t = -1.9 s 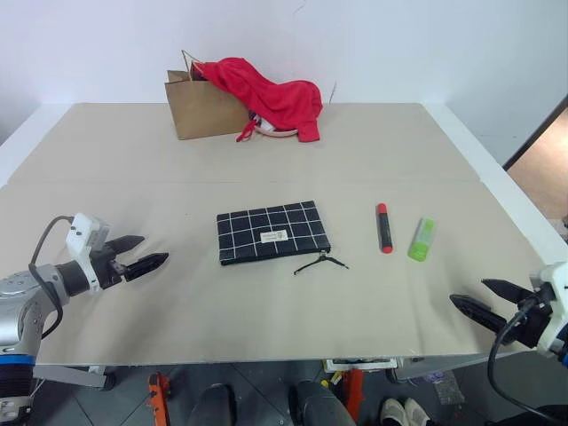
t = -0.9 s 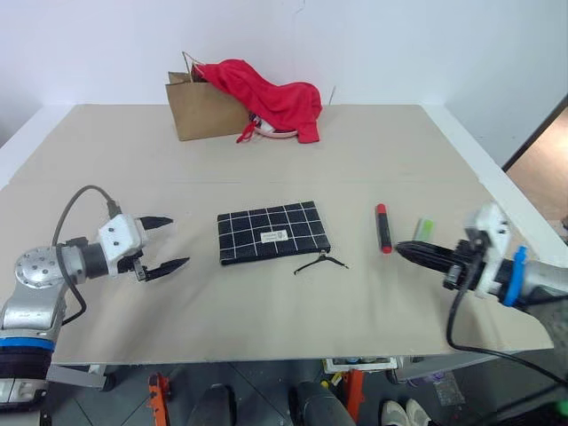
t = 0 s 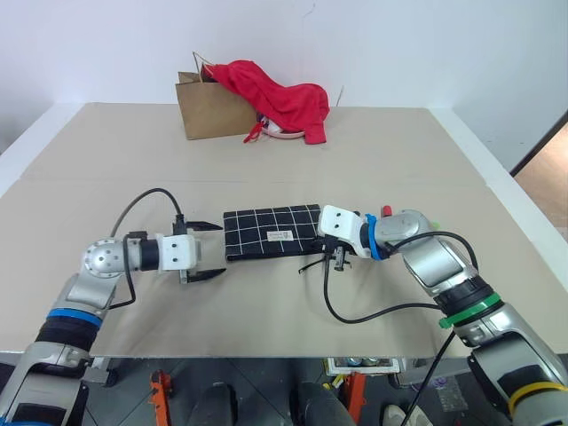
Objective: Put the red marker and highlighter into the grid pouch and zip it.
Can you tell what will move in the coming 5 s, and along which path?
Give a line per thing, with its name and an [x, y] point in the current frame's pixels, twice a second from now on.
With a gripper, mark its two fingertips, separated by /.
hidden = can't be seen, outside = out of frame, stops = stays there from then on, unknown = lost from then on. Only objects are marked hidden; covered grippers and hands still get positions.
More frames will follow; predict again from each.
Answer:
black grid-pattern zipper pouch: [273, 233] [273, 233] [275, 231] [274, 226] [271, 202] [272, 198] [274, 200] [275, 201] [278, 207] [277, 202] [272, 210]
left gripper: [223, 228]/[226, 269] [237, 216]/[241, 258] [255, 237]/[260, 249] [249, 242]/[254, 247] [241, 217]/[245, 222] [243, 212]/[247, 217] [244, 212]/[249, 217] [246, 211]/[251, 217] [245, 214]/[248, 219] [248, 215]/[251, 221] [241, 226]/[244, 231]
right gripper: [310, 239]/[308, 244] [310, 240]/[308, 245] [310, 240]/[308, 245] [324, 199]/[309, 219] [343, 181]/[321, 200] [319, 188]/[300, 203] [294, 194]/[282, 204] [269, 201]/[264, 206] [248, 217]/[245, 222] [277, 217]/[268, 243] [401, 216]/[381, 229]

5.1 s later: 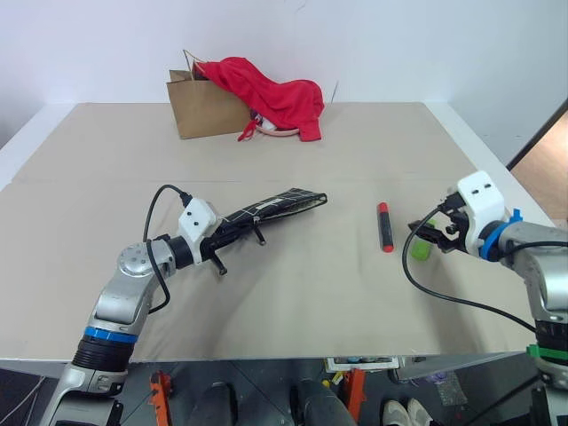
black grid-pattern zipper pouch: [271, 212] [274, 217] [272, 217] [271, 216] [269, 215] [277, 218] [282, 221] [278, 215] [273, 215] [273, 220] [275, 221]
green highlighter: [422, 240] [422, 240] [419, 237] [412, 217] [399, 172] [351, 210] [329, 223] [293, 218] [286, 215] [290, 215] [295, 217]
left gripper: [239, 228]/[242, 233] [241, 230]/[245, 235] [239, 231]/[243, 236] [238, 231]/[242, 237] [236, 232]/[240, 238] [242, 233]/[245, 238] [245, 234]/[249, 239] [248, 235]/[251, 241] [246, 235]/[250, 240] [240, 233]/[244, 239] [240, 233]/[244, 238]
right gripper: [430, 216]/[407, 225] [435, 233]/[407, 233] [426, 238]/[399, 238] [418, 221]/[394, 224] [408, 176]/[390, 187] [356, 206]/[348, 223] [334, 216]/[330, 233] [299, 208]/[297, 228] [325, 194]/[317, 229] [399, 215]/[376, 234] [386, 223]/[374, 232]

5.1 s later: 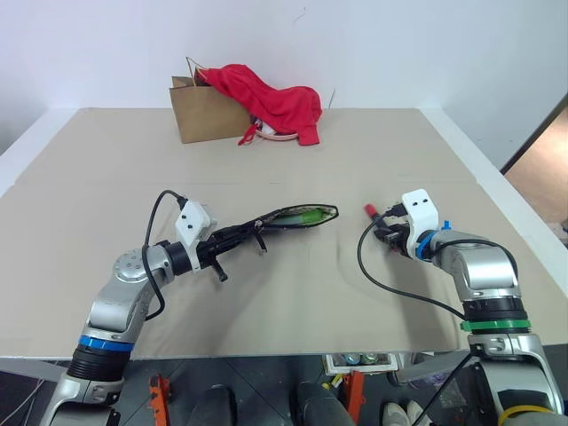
black grid-pattern zipper pouch: [276, 222] [278, 220] [279, 220] [280, 220] [277, 220] [276, 214] [275, 209] [277, 209] [278, 211] [280, 217] [281, 217]
red-capped black marker: [382, 227] [370, 175] [337, 203] [310, 221] hidden hidden [280, 209] [283, 211] hidden [286, 216] hidden
green highlighter: [296, 217] [300, 215] hidden hidden hidden hidden [294, 204] [297, 206] [298, 207] [300, 210] hidden
left gripper: [240, 233]/[244, 238] [242, 232]/[246, 237] [243, 232]/[247, 237] [245, 233]/[248, 238] [245, 232]/[248, 237] [244, 227]/[247, 232] [242, 221]/[246, 227] [243, 221]/[247, 226] [244, 223]/[247, 229] stops
right gripper: [383, 225]/[374, 232] [374, 175]/[367, 186] [341, 200]/[338, 211] [309, 216]/[308, 225] [273, 219]/[273, 228] [277, 221]/[272, 250] [284, 240]/[272, 269] [272, 238]/[258, 259] [264, 232]/[258, 243] [301, 226]/[298, 231] [345, 210]/[334, 221]

